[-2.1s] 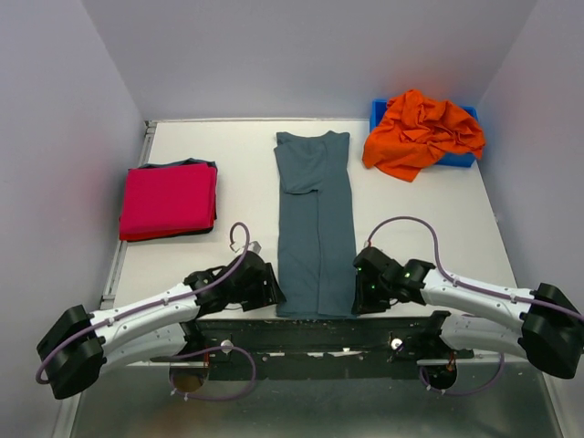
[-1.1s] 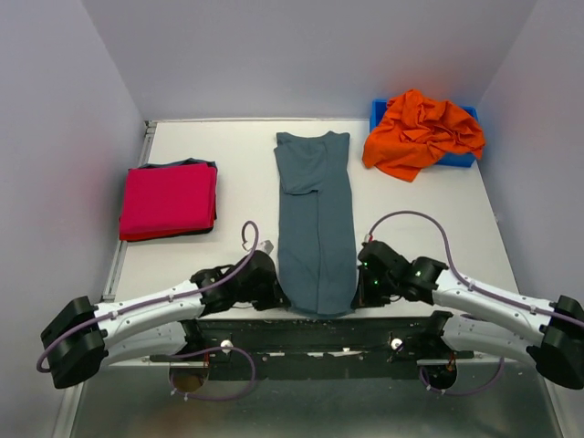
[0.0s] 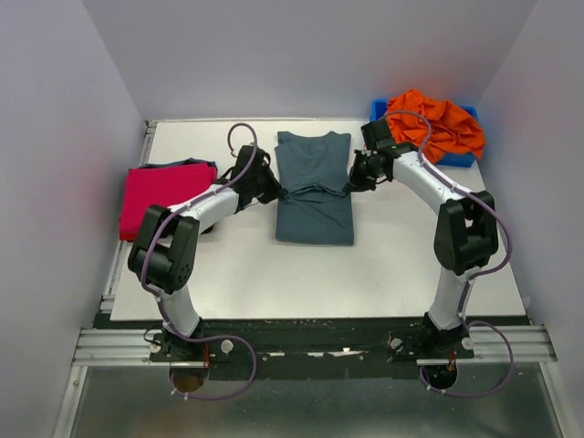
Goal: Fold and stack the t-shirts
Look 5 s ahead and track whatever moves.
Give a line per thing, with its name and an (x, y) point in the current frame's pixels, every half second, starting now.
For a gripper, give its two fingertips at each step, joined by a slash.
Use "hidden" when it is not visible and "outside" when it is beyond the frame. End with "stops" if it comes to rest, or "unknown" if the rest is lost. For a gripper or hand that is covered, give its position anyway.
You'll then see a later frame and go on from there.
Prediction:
grey-blue t-shirt: (315, 188) (315, 186) (315, 186) (315, 186) (315, 187) (315, 187) (315, 188) (316, 205) (316, 214) (312, 207) (312, 197)
robot's left gripper: (286, 191)/(286, 191) (281, 188)/(296, 178) (270, 212)/(287, 204) (275, 226)/(284, 222) (279, 230)/(279, 230) (275, 235)/(284, 232) (283, 236)/(283, 236) (281, 246)/(281, 246) (280, 258)/(280, 258) (267, 192)/(267, 192) (277, 162)/(277, 162)
robot's right gripper: (345, 190)/(345, 190) (342, 179)/(355, 185) (354, 217)/(362, 221) (350, 234)/(355, 236) (352, 235)/(352, 235) (352, 239)/(356, 240) (352, 240)/(352, 240) (361, 253)/(361, 253) (372, 254)/(372, 254) (360, 191)/(360, 191) (360, 169)/(360, 169)

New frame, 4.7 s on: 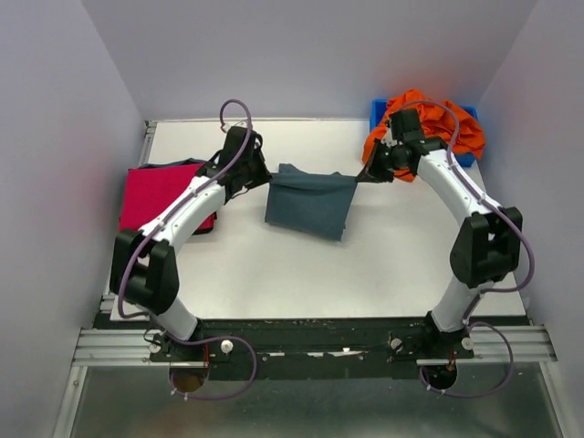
grey-blue t-shirt: (310, 203) (313, 193) (314, 191) (314, 192) (313, 198) stops
robot's left gripper: (270, 176)/(270, 176) (282, 157)/(284, 156) (269, 171)/(286, 162) (277, 183)/(287, 177) (266, 189)/(280, 180) (286, 159)/(286, 159) (287, 173)/(287, 173) (285, 161)/(285, 161) (290, 199)/(290, 199) (284, 201)/(284, 201) (264, 174)/(279, 169)
robot's right gripper: (359, 180)/(359, 180) (359, 164)/(361, 165) (356, 178)/(368, 187) (346, 187)/(355, 194) (341, 183)/(353, 190) (344, 198)/(344, 198) (325, 207)/(325, 207) (329, 189)/(329, 189) (324, 175)/(324, 175) (329, 174)/(332, 178) (342, 161)/(353, 168)

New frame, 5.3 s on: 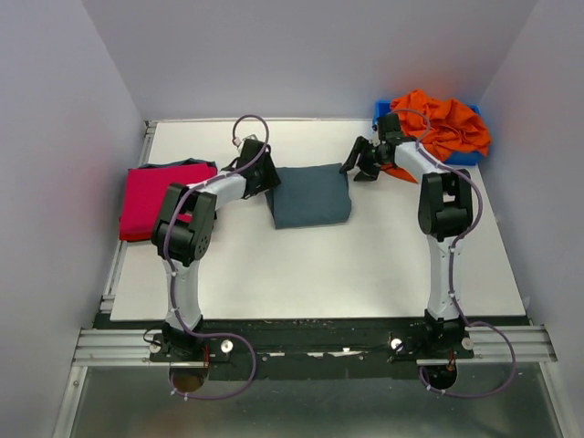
grey-blue t-shirt: (310, 196) (310, 195) (308, 194) (285, 187) (229, 185) (178, 201) (165, 203) (160, 199) (164, 201) stops
robot's left gripper: (262, 187)/(277, 181) (269, 178)/(279, 173) (276, 173)/(276, 173) (257, 154)/(257, 154) (175, 156)/(175, 156) (111, 184)/(111, 184) (105, 184)/(105, 184) (107, 175)/(107, 175) (100, 173)/(120, 151) (121, 153)/(121, 153) (146, 174)/(146, 174)
robot's right gripper: (340, 172)/(352, 179) (334, 175)/(344, 179) (334, 177)/(334, 177) (322, 162)/(322, 162) (265, 165)/(265, 165) (206, 184)/(206, 184) (197, 185)/(197, 185) (194, 178)/(194, 178) (199, 163)/(217, 166) (197, 173)/(197, 173) (185, 218)/(185, 218)

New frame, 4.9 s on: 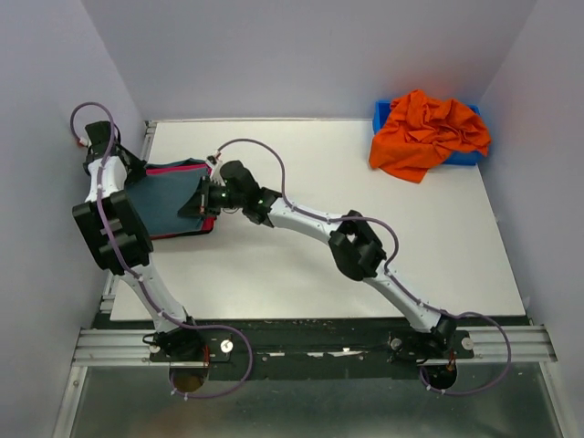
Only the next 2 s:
robot's left gripper: (143, 173)/(143, 173) (153, 172)/(153, 172) (180, 148)/(180, 148) (257, 210)/(283, 207) (262, 224)/(288, 230)
robot's right gripper: (180, 214)/(180, 214) (194, 216)/(194, 216) (233, 192)/(247, 194) (342, 220)/(362, 213) (366, 241)/(391, 240)

